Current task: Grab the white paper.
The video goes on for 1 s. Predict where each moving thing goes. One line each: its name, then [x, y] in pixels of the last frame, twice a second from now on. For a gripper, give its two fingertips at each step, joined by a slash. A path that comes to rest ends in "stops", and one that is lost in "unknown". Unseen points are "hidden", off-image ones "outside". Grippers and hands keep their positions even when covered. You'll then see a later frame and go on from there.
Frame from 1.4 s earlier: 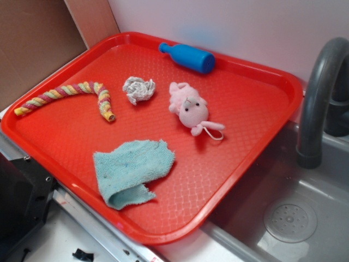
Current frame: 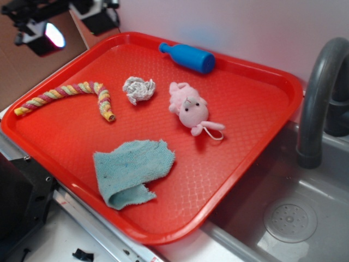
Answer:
robot's right gripper: [80, 58]/[123, 42] [129, 84]/[166, 69] [142, 110]/[177, 100]

